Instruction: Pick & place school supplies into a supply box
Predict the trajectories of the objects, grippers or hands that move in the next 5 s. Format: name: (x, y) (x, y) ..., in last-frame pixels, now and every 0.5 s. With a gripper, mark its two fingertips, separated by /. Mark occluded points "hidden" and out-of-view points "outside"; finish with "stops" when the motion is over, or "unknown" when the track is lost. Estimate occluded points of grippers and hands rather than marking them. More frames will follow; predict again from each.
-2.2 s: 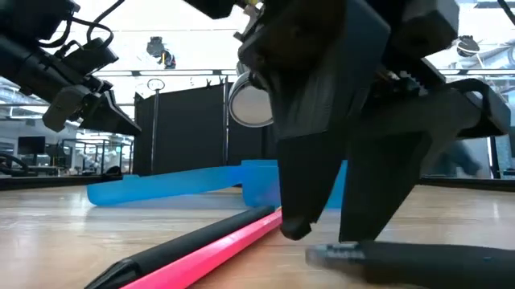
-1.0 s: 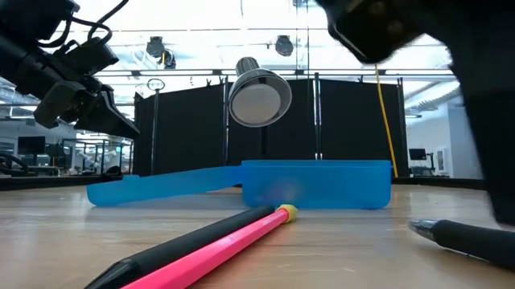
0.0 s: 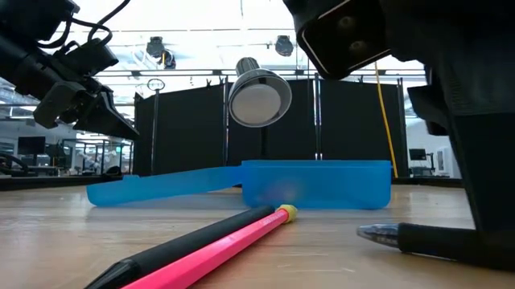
black gel pen with clear barrel: (459, 244) (446, 228) (433, 211) (429, 212) (426, 212) (426, 212) (425, 212) (420, 212) (421, 211) (423, 210) (425, 214)
robot's right gripper: outside (513, 271)/(504, 264) (497, 114)/(489, 115) (476, 127)/(461, 122) (489, 128)/(443, 125) outside/(473, 171) (484, 215)/(432, 203) outside/(475, 234) (503, 246)/(494, 244) (457, 180)/(452, 180) (452, 170)/(451, 170)

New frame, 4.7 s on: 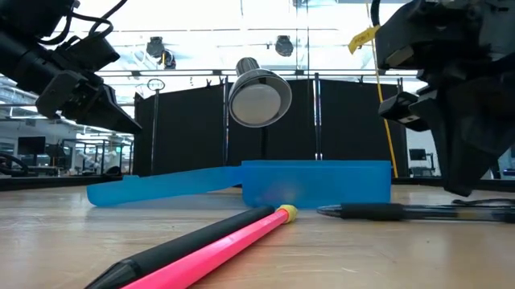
black gel pen with clear barrel: (423, 213) (426, 216) (426, 216) (424, 208) (420, 199) (417, 191) (388, 164) (355, 134) (329, 123) (312, 135) (311, 168)
robot's right gripper: (449, 173)/(449, 173) (475, 140)/(457, 147) outside/(492, 197) outside/(512, 253) outside/(507, 248) (464, 175)/(459, 174) (437, 129)/(433, 130) (345, 96)/(343, 96) (347, 98)/(344, 98) (322, 119)/(318, 119) (317, 160)/(314, 159)

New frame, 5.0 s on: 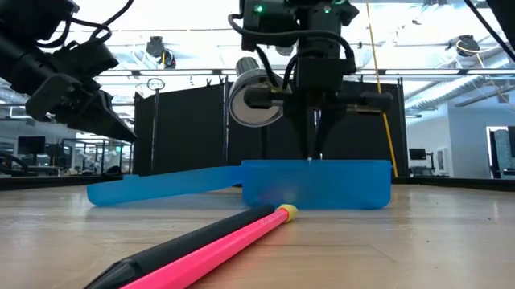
black gel pen with clear barrel: (311, 167) (309, 178) hidden hidden hidden hidden hidden hidden hidden hidden hidden
robot's left gripper: (150, 134)/(149, 134) (148, 137)/(147, 137) (147, 137)/(147, 138) (148, 136)/(148, 136) (147, 138)/(146, 138) (148, 136)/(148, 137) (148, 136)/(148, 137) (144, 142)/(143, 143) (145, 141)/(144, 141) (148, 136)/(148, 136) (164, 77)/(164, 75)
robot's right gripper: (317, 157)/(314, 157) (314, 168)/(309, 167) (313, 126)/(297, 122) (310, 5)/(307, 8) (366, 58)/(366, 58) (380, 95)/(380, 95) (370, 90)/(370, 90) (394, 69)/(394, 69) (407, 81)/(407, 81) (405, 66)/(405, 66) (413, 54)/(413, 54)

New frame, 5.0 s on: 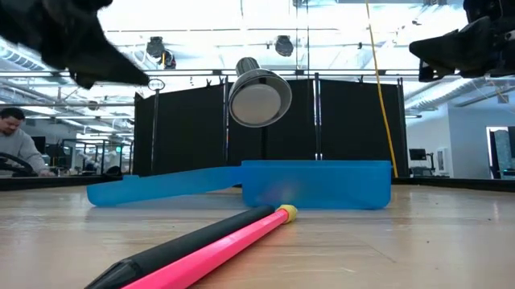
matte black pen: (185, 245) (185, 245) (185, 245) (185, 245) (163, 237) (148, 227) (173, 228) (187, 229) (187, 229) (234, 188) (275, 144)
pink pencil with yellow eraser: (209, 257) (209, 257) (209, 257) (209, 257) (173, 249) (141, 239) (337, 264) hidden hidden hidden hidden
robot's left gripper: (164, 77)/(164, 75) (273, 87)/(277, 84) (341, 132)/(348, 131) (279, 188)/(322, 192) (278, 225)/(308, 232) (286, 220)/(309, 229) (321, 183)/(355, 185) (302, 225)/(334, 237) (301, 248)/(314, 253) (330, 198)/(334, 198) (340, 120)/(343, 119)
robot's right gripper: (413, 54)/(413, 54) (427, 57)/(427, 57) (441, 65)/(441, 65) (440, 63)/(440, 63) (441, 66)/(441, 66) stops

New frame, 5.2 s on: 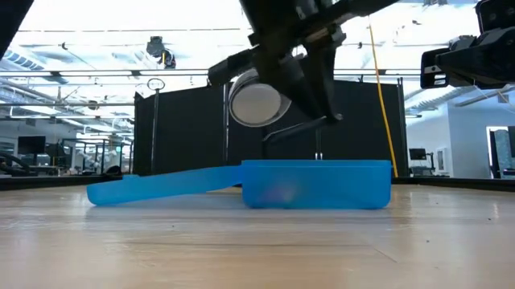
robot's left gripper: (335, 113)/(339, 112) (296, 116)/(300, 116) (283, 169)/(288, 168) (281, 152)/(297, 150) outside (185, 45)/(198, 40) (183, 57)/(194, 55) (179, 69)/(190, 67) (176, 75)/(187, 71) stops
robot's right gripper: (441, 68)/(441, 68) (441, 68)/(441, 68) (441, 68)/(441, 68) (441, 68)/(441, 68) (463, 45)/(463, 45) outside outside outside/(506, 90) outside outside outside

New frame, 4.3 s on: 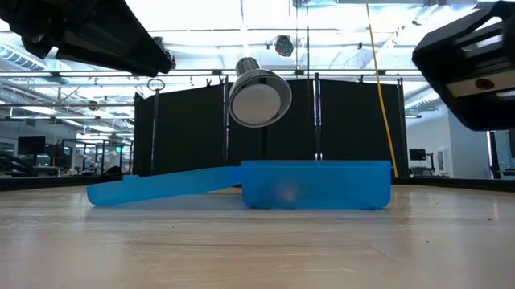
pink pencil with yellow eraser: hidden hidden hidden (357, 56) (358, 68) (344, 113) (325, 134) (315, 153) (313, 171) (314, 186) (317, 193)
robot's left gripper: (177, 74)/(189, 70) (177, 76)/(189, 72) (177, 76)/(188, 72) (175, 79)/(186, 75) (177, 77)/(188, 74) (189, 89)/(199, 91) (193, 89)/(200, 95) (200, 99)/(209, 105) (200, 97)/(209, 103) (198, 102)/(207, 108) (200, 101)/(209, 107)
robot's right gripper: outside outside outside (423, 34)/(418, 35) (383, 58)/(379, 57) (339, 86)/(337, 85) (322, 104)/(320, 103) (315, 121)/(313, 120) (315, 150)/(313, 149) (317, 168)/(315, 167) (306, 136)/(295, 132)

